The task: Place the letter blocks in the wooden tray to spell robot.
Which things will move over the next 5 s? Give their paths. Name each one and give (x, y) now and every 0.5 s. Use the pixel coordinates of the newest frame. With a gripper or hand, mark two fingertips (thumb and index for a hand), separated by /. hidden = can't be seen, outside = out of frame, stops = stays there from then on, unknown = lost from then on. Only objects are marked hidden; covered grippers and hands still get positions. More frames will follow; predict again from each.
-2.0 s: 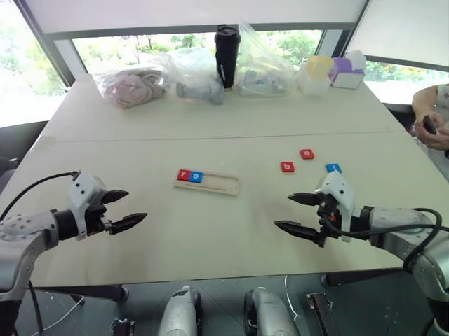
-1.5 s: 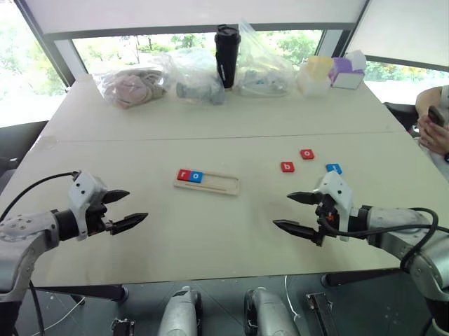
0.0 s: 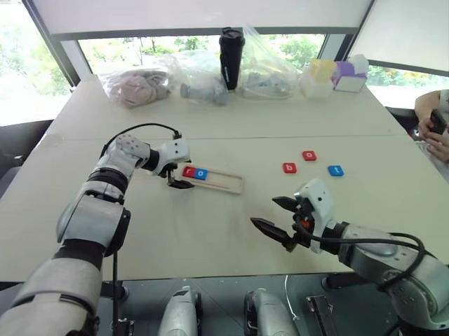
wooden tray: (212, 179) (211, 181) (217, 195) (217, 206) (221, 206) (227, 205) (225, 205) stops
red letter r block: (189, 171) (189, 175) (194, 186) (193, 200) (197, 201) (203, 200) (202, 200) (200, 200) stops
blue letter o block: (201, 174) (202, 176) (208, 188) (207, 201) (211, 202) (216, 200) (215, 200) stops
red letter o block: (309, 155) (307, 156) (307, 156) (307, 156) (307, 156) (307, 156) (306, 156) (305, 155) (301, 153) hidden hidden
blue letter t block: (335, 171) (334, 171) (334, 171) (334, 171) (334, 171) (334, 171) hidden hidden hidden (327, 167) (328, 167)
black smartphone: (438, 122) (434, 123) (434, 122) (433, 121) (433, 120) (433, 120) (432, 119) (430, 117) (424, 113) stops
left gripper: (192, 162)/(195, 186) (194, 169)/(195, 188) (201, 180)/(198, 200) (197, 194)/(198, 215) (201, 195)/(204, 216) (206, 194)/(209, 216) (197, 179)/(205, 205) (185, 164)/(200, 188) (182, 165)/(197, 191) (184, 171)/(199, 197) (188, 173)/(201, 200)
right gripper: (272, 200)/(250, 219) (277, 197)/(254, 216) (290, 196)/(267, 212) (284, 195)/(262, 211) (283, 196)/(262, 211) (283, 197)/(262, 213) (294, 177)/(269, 191) (306, 151)/(276, 164) (296, 149)/(274, 162) (291, 157)/(274, 165) (295, 160)/(281, 165)
human hand on the left: (430, 123)/(422, 133) (428, 123)/(420, 134) (427, 123)/(420, 134) (427, 123)/(420, 133) (427, 123)/(420, 133) (427, 123)/(420, 133) (425, 120)/(418, 131) (424, 117)/(416, 128) (418, 114)/(410, 125) stops
human hand on the right: (445, 131)/(428, 134) (443, 128)/(424, 134) (443, 126)/(424, 133) (441, 127)/(423, 131) (441, 127)/(422, 129) (441, 127)/(422, 129) (438, 126)/(419, 125) (437, 124)/(416, 121) (431, 121)/(410, 118) stops

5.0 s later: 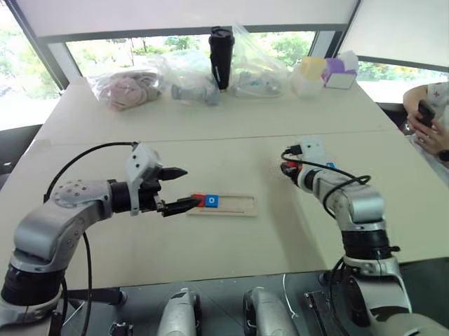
red letter b block: (291, 165) (290, 195) (288, 206) (288, 207) (290, 209) (288, 208) (283, 200) (245, 196) (230, 197) (226, 198) (223, 201)
left gripper: (188, 173)/(201, 200) (193, 174)/(203, 204) (194, 176)/(204, 206) (192, 178)/(201, 208) (191, 183)/(198, 214) (191, 186)/(197, 219) (187, 191)/(192, 224) (174, 196)/(181, 229) (172, 197)/(181, 229) (175, 197)/(184, 229) (176, 197)/(185, 228)
right gripper: (295, 160)/(281, 165) (295, 189)/(282, 192) (295, 200)/(279, 202) (314, 160)/(286, 174) (312, 177)/(293, 195) (300, 190)/(290, 206) (288, 193)/(284, 208) (248, 189)/(247, 203) (234, 189)/(233, 203) (229, 190)/(228, 204) (226, 189)/(226, 208)

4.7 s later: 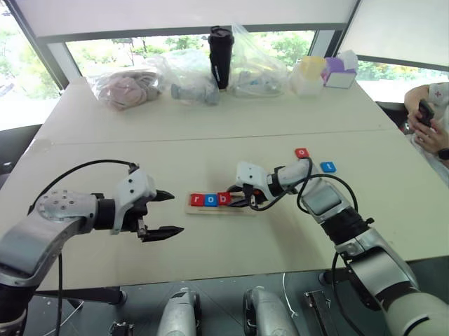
wooden tray: (221, 204) (221, 208) (220, 211) stops
red letter b block: (224, 199) (223, 202) (222, 206) (223, 206) (223, 207) stops
red letter o block: (302, 153) (302, 153) (302, 153) (302, 153) (302, 153) (302, 153) (302, 153) (300, 153) (300, 153) (302, 160) (303, 182)
left gripper: (175, 197)/(184, 229) (176, 196)/(185, 228) (176, 195)/(186, 226) (176, 195)/(186, 225) (177, 194)/(186, 224) (179, 194)/(189, 224) (184, 191)/(194, 222) (191, 186)/(201, 218) (190, 189)/(199, 221) (192, 187)/(201, 219) (201, 180)/(209, 214)
right gripper: (227, 190)/(227, 205) (226, 188)/(225, 210) (224, 187)/(224, 215) (229, 175)/(225, 203) (231, 170)/(226, 197) (240, 165)/(233, 192) (270, 146)/(257, 170) (313, 138)/(292, 153) (310, 141)/(294, 151) (307, 154)/(294, 161) (309, 177)/(295, 183)

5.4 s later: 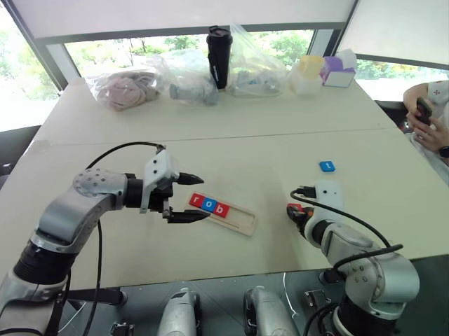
red letter o block: (295, 209) (292, 211) (290, 212) (292, 213) (291, 211) (283, 204) (249, 205) (239, 208) (237, 210) stops
black smartphone: (424, 111) (409, 91) (398, 76) hidden hidden hidden hidden hidden hidden hidden hidden
left gripper: (204, 181)/(210, 215) (201, 184)/(207, 216) (198, 186)/(204, 218) (198, 187)/(203, 220) (196, 190)/(202, 222) (194, 189)/(200, 222) (187, 190)/(194, 222) (187, 190)/(194, 221) stops
right gripper: (301, 204)/(287, 207) (312, 197)/(294, 211) (315, 194)/(298, 218) (302, 201)/(295, 226) (293, 204)/(289, 220) (287, 198)/(281, 212) (253, 199)/(246, 213) (244, 202)/(237, 216) (242, 204)/(235, 218) (240, 205)/(233, 220) (241, 197)/(231, 219)
human hand on the left: (418, 113)/(410, 124) (413, 90)/(400, 97) (396, 78)/(384, 81) (369, 89)/(366, 93) (374, 95)/(369, 97) (375, 94)/(371, 97) (392, 114)/(397, 125) outside outside outside outside

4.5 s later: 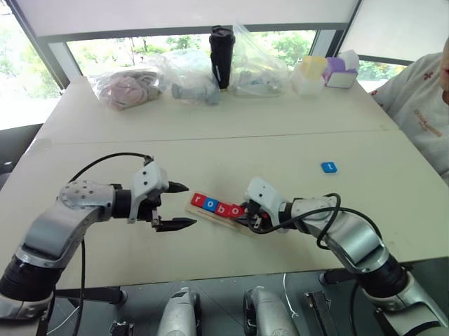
blue letter t block: (329, 167) (329, 167) (329, 167) (328, 167) (328, 167) (327, 167) hidden hidden hidden (293, 207) (294, 207)
left gripper: (189, 190)/(197, 221) (189, 189)/(198, 221) (190, 189)/(198, 220) (192, 185)/(201, 217) (195, 182)/(203, 213) (196, 179)/(206, 211) stops
right gripper: (240, 205)/(233, 220) (241, 197)/(231, 219) (243, 183)/(232, 212) (276, 172)/(262, 195) (309, 161)/(292, 177) (333, 158)/(315, 162) (324, 168)/(309, 171) (314, 179)/(303, 180) (310, 178)/(293, 185) (310, 179)/(287, 193) (313, 189)/(293, 208)

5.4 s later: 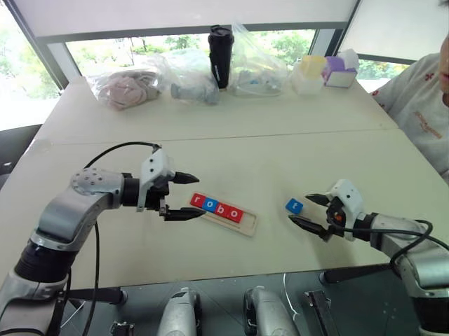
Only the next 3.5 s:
blue letter t block: (294, 207) (294, 206) (271, 210) (255, 216) (252, 217) (250, 218) stops
left gripper: (200, 181)/(206, 212) (200, 183)/(207, 215) (195, 185)/(202, 217) (192, 187)/(199, 220) (193, 186)/(200, 219) (188, 186)/(197, 217) (180, 187)/(190, 215) (172, 187)/(183, 213)
right gripper: (304, 196)/(288, 216) (299, 202)/(290, 212) (276, 204)/(269, 217) (260, 209)/(253, 224) (257, 210)/(250, 225) (264, 201)/(254, 218) (279, 186)/(264, 206) (294, 170)/(274, 193)

